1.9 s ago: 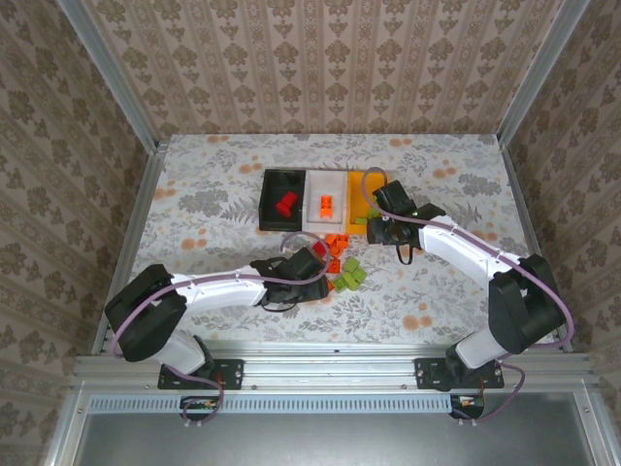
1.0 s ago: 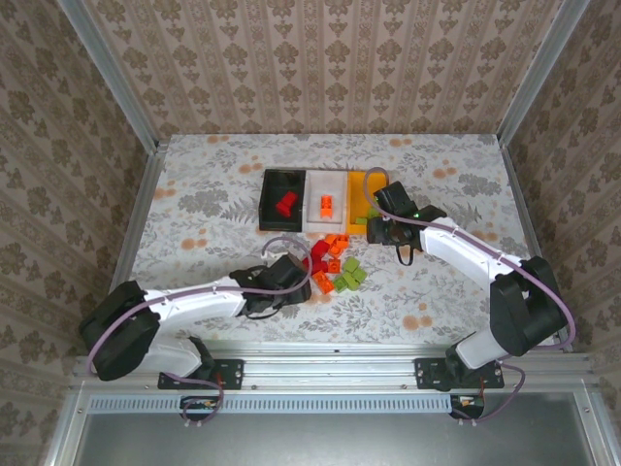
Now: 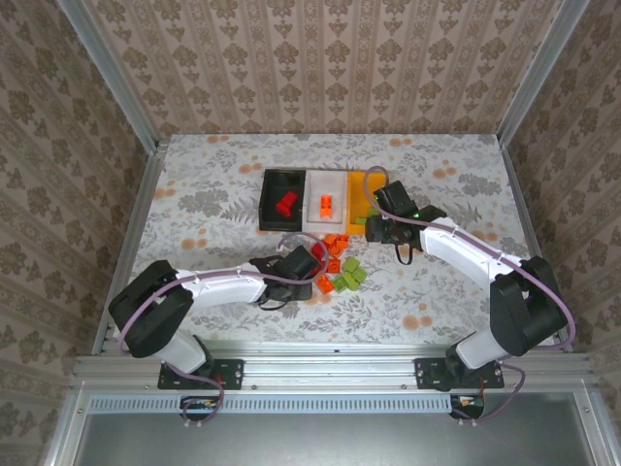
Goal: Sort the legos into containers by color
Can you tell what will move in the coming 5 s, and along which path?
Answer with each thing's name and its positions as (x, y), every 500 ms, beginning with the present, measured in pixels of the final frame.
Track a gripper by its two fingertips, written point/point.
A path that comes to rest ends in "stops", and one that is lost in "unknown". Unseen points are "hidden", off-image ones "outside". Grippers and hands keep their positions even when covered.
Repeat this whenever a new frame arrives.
robot's left gripper: (294, 288)/(305, 288) (298, 258)/(307, 258) (283, 201)/(291, 199) (280, 200)/(292, 197) (270, 191)/(293, 186) (263, 268)/(285, 262) (259, 264)/(282, 257) (258, 265)/(281, 258) (259, 266)/(282, 260) (274, 279)/(298, 272) (269, 277)/(294, 269)
robot's right gripper: (373, 230)/(391, 230) (373, 231)/(391, 231) (374, 231)/(392, 231) (373, 236)/(391, 236) (350, 256)/(371, 254) (347, 281)/(361, 279) (348, 286)/(358, 284) (344, 284)/(353, 281) (353, 273)/(361, 270) (370, 200)/(379, 199) (365, 204)/(381, 203)

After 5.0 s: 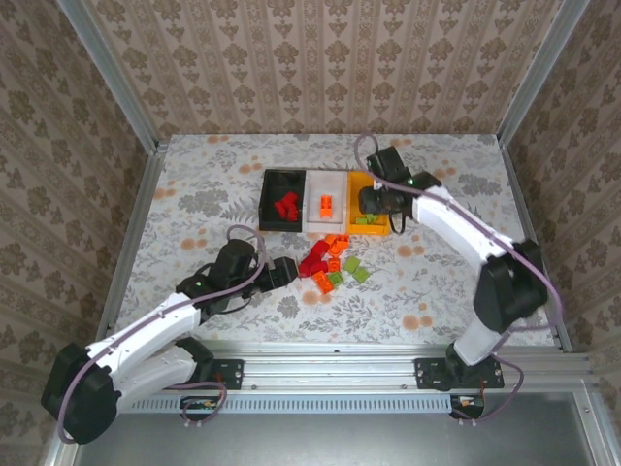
long orange lego brick: (323, 282) hidden (323, 282) (323, 283) (324, 245) (325, 206) (329, 213) stops
robot's left gripper: (269, 277)/(294, 269) (255, 287)/(280, 274) (253, 287)/(277, 274) (252, 289)/(276, 276) (252, 289)/(276, 276) (235, 277)/(259, 261) (237, 283)/(263, 267) (263, 286)/(290, 274) (274, 280)/(301, 271) (272, 278)/(300, 268) (270, 270)/(299, 263)
robot's right gripper: (365, 203)/(381, 202) (321, 285)/(338, 279) (312, 280)/(327, 272) (313, 282)/(325, 275) (311, 275)/(320, 270) (317, 197)/(326, 195) (316, 202)/(331, 197) (350, 251)/(366, 247) (351, 271)/(367, 266) (357, 272)/(366, 269) (364, 190)/(374, 189)

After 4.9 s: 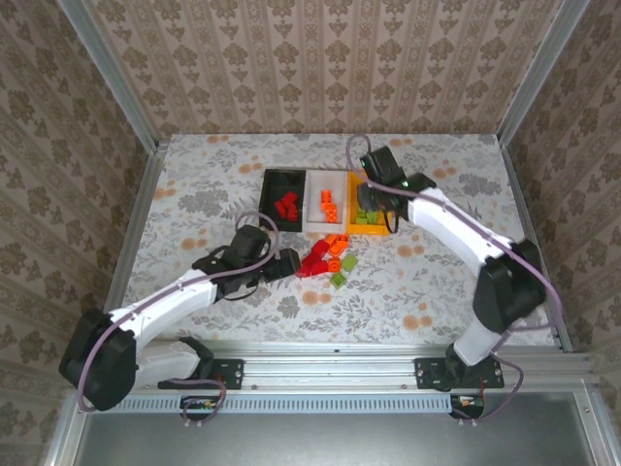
red lego brick: (303, 271) (303, 271) hidden hidden (288, 276) (286, 259) hidden hidden (278, 198) stops
robot's left gripper: (268, 272)/(296, 263) (272, 273)/(300, 270) (283, 272)/(310, 272) (290, 270)/(304, 268) (284, 267)/(296, 265) (284, 246)/(294, 245) (282, 190)/(292, 188) (276, 200)/(302, 196) (264, 267)/(293, 266) (245, 277)/(274, 271) (242, 279)/(271, 272)
robot's right gripper: (365, 198)/(376, 197) (365, 201)/(382, 198) (371, 209)/(392, 207) (372, 219)/(392, 217) (369, 222)/(389, 220) (370, 225)/(390, 223) (370, 227)/(390, 225) (370, 228)/(390, 226) (334, 281)/(356, 274) (335, 289)/(346, 284) (330, 284)/(343, 278)

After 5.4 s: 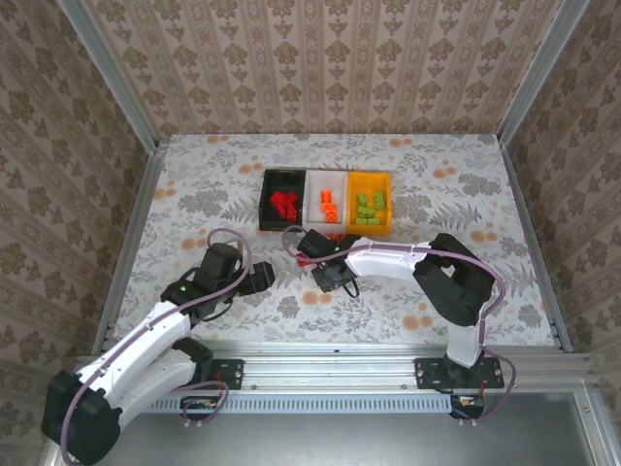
robot's left gripper: (239, 279)/(268, 272) (239, 276)/(268, 266) (246, 267)/(271, 252) (250, 269)/(273, 253) (251, 268)/(274, 254) (252, 278)/(274, 264) (251, 277)/(273, 263) (249, 277)/(271, 263) (248, 281)/(270, 267) (246, 284)/(270, 269) (241, 287)/(265, 271)
robot's right gripper: (327, 281)/(337, 276) (325, 274)/(335, 269) (359, 200)/(370, 199) (362, 194)/(378, 191) (349, 239)/(366, 235) (335, 250)/(355, 246) (333, 241)/(349, 239) (335, 240)/(351, 238) (338, 244)/(353, 242) (348, 245)/(359, 244) (331, 209)/(342, 207)

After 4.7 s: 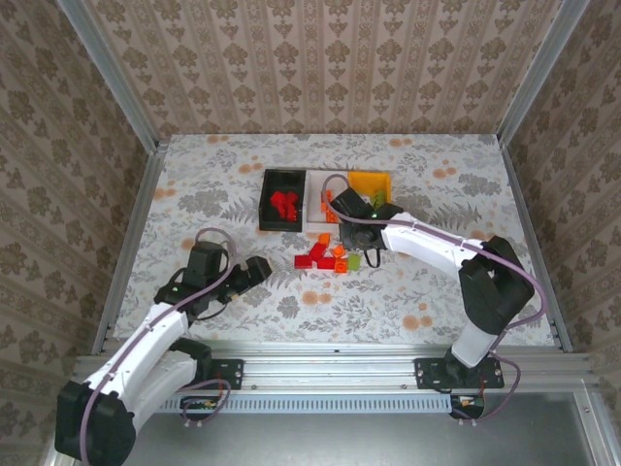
robot's left gripper: (243, 285)/(268, 269) (239, 294)/(263, 277) (239, 298)/(262, 280) (258, 280)/(284, 268) (269, 271)/(295, 263) (265, 273)/(292, 265) (264, 275)/(291, 266) (262, 276)/(289, 268) (267, 278)/(294, 270) (286, 270)/(310, 266) (290, 268)/(313, 265)
robot's right gripper: (351, 238)/(362, 237) (319, 202)/(329, 200) (321, 202)/(339, 199) (357, 260)/(374, 258) (347, 258)/(364, 257) (343, 255)/(361, 254) (355, 261)/(373, 262) (362, 247)/(372, 247) (362, 198)/(376, 198) (368, 202)/(389, 203) (375, 225)/(395, 226)

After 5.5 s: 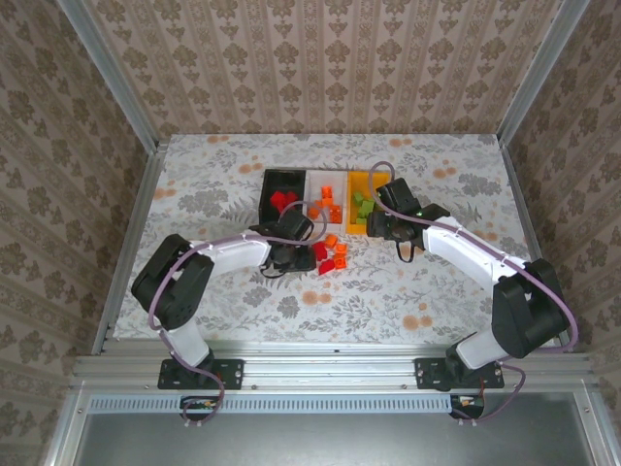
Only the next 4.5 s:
robot's left gripper: (296, 265)/(310, 265) (291, 263)/(314, 263) (282, 241)/(304, 242) (289, 242)/(300, 244) (288, 251)/(298, 253) (280, 237)/(290, 238) (276, 203)/(286, 203) (275, 190)/(298, 190) (244, 247)/(272, 243) (229, 277)/(257, 269)
robot's right gripper: (374, 225)/(395, 226) (373, 225)/(394, 227) (373, 227)/(393, 228) (373, 227)/(394, 229) (372, 229)/(392, 230) (367, 228)/(386, 228) (367, 227)/(387, 228) (363, 230)/(383, 230) (318, 255)/(337, 251) (309, 249)/(325, 245)

